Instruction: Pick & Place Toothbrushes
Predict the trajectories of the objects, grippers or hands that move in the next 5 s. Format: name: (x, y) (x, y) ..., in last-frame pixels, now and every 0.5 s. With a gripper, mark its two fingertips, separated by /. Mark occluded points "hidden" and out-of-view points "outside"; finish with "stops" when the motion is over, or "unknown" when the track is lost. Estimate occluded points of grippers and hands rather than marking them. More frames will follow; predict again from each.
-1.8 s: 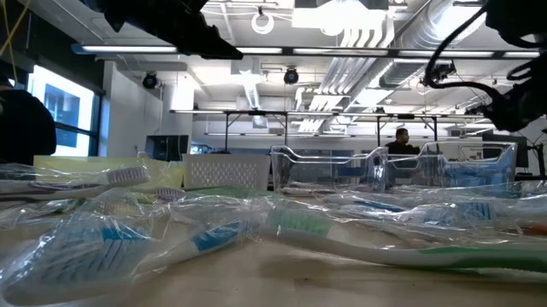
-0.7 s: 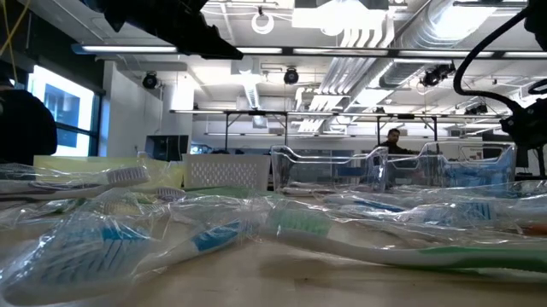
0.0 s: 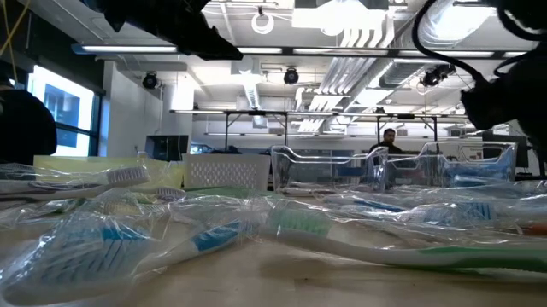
wrapped blue toothbrush: (501, 185) (457, 173) (398, 131) (338, 89) (321, 74) (316, 67) (315, 64) stops
robot's left gripper: (242, 57)/(237, 53) (243, 56)/(238, 52) (249, 46)/(248, 40) (283, 57)/(283, 46) (306, 47)/(303, 37) (311, 44)/(310, 32) (316, 35)/(315, 22) (316, 36)/(316, 24) (322, 38)/(323, 26) (324, 35)/(324, 32) (324, 32)/(324, 30)
robot's right gripper: outside (482, 183)/(482, 183) (358, 91)/(359, 92) (323, 70)/(323, 71) (315, 66)/(316, 67) (313, 60)/(313, 60) (312, 57)/(312, 57) (312, 57)/(312, 57) (312, 55)/(312, 56) (312, 55)/(312, 56) (310, 51)/(312, 55)

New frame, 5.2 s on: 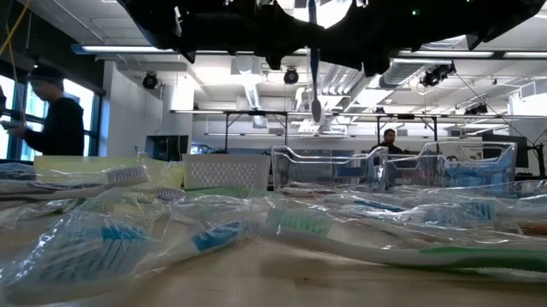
wrapped blue toothbrush: (314, 61) (300, 64) (276, 90) (251, 116) (234, 145) (229, 165) hidden hidden hidden hidden hidden
robot's left gripper: (324, 33)/(323, 31) (308, 42)/(307, 41) (281, 51)/(281, 50) (246, 109)/(246, 108) (243, 147)/(244, 147) (240, 157)/(243, 157) (247, 146)/(252, 144) (249, 143)/(254, 141) (256, 138)/(261, 136) (259, 97)/(262, 96) (207, 44)/(206, 43)
robot's right gripper: (310, 43)/(313, 54) (350, 41)/(351, 57) (369, 77)/(369, 80) (368, 89)/(368, 89) (369, 93)/(369, 94) (369, 93)/(369, 93) (369, 93)/(369, 93) (369, 93)/(369, 93) (369, 93)/(369, 93) (365, 87)/(365, 87) (364, 89)/(364, 89)

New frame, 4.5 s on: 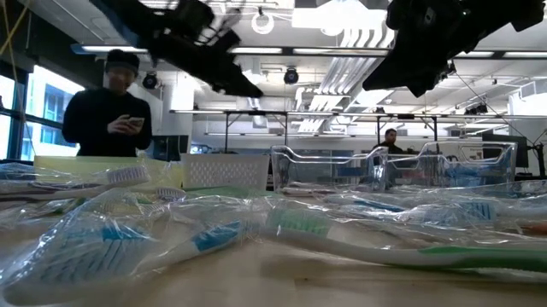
robot's left gripper: (259, 97)/(262, 96) (207, 44)/(206, 43) (195, 30)/(193, 28) (195, 36)/(192, 34) (195, 36)/(192, 35) (195, 37)/(192, 36) (195, 37)/(192, 35) (195, 37)/(192, 35) (195, 39)/(192, 37) stops
robot's right gripper: (365, 87)/(365, 87) (364, 89)/(364, 89) (373, 98)/(373, 98) (438, 125)/(438, 125) outside outside outside outside outside outside outside

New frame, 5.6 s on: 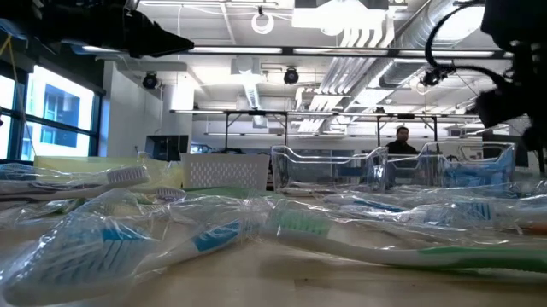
wrapped green toothbrush: (534, 188) (487, 115) (427, 84) (419, 97) (426, 139) (426, 160) (425, 169) (422, 176) (421, 181) stops
robot's right gripper: outside (454, 111)/(454, 111) (398, 73)/(398, 73) (396, 86)/(396, 86) (403, 133)/(403, 133) (415, 160)/(416, 160) (420, 160)/(423, 157) (401, 121)/(402, 121) (418, 97)/(418, 97) (382, 68)/(382, 68) (381, 88)/(381, 88)

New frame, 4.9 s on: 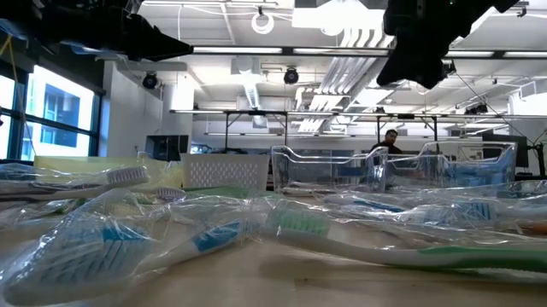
wrapped orange toothbrush: (483, 206) (483, 206) (483, 206) (483, 206) (483, 206) (483, 206) (483, 206) (480, 196) (471, 168) (421, 113) (344, 62)
robot's left gripper: (194, 51)/(190, 49) (193, 53)/(189, 51) (193, 55)/(189, 53) (192, 60)/(187, 58) (192, 60)/(187, 58) (192, 60)/(187, 59) (192, 60)/(187, 59) (192, 60)/(187, 59) (192, 60)/(187, 59) (192, 59)/(188, 56) (195, 44)/(192, 38)
robot's right gripper: (379, 83)/(379, 84) (412, 106)/(412, 107) (446, 107)/(446, 108) (498, 144)/(499, 144) (533, 154)/(533, 155) (511, 177)/(522, 185) (525, 219)/(539, 226) (542, 238)/outside (525, 190)/(526, 190) (439, 115)/(440, 116) (347, 75)/(347, 76)

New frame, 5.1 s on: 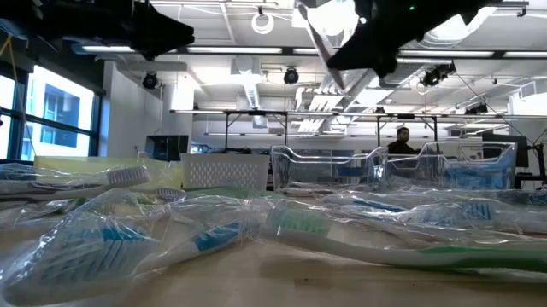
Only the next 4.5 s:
wrapped orange toothbrush: (322, 49) (305, 56) (287, 62) (273, 67) (273, 67) (273, 67) (274, 67) (274, 66) (273, 66) (254, 71)
robot's left gripper: (195, 39)/(194, 32) (209, 60)/(210, 52) (229, 61)/(230, 52) (260, 54)/(261, 44) (279, 57)/(280, 47) (280, 54)/(280, 43) (280, 51)/(280, 45) (280, 48)/(280, 47) (279, 47)/(279, 46) (261, 50)/(260, 49)
robot's right gripper: (328, 67)/(328, 68) (293, 78)/(293, 79) (275, 82)/(276, 83) (276, 86)/(276, 87) (276, 86)/(276, 87) (276, 87)/(276, 88) (276, 87)/(276, 88) (276, 87)/(276, 88) (280, 83)/(282, 92) (315, 64)/(316, 75)

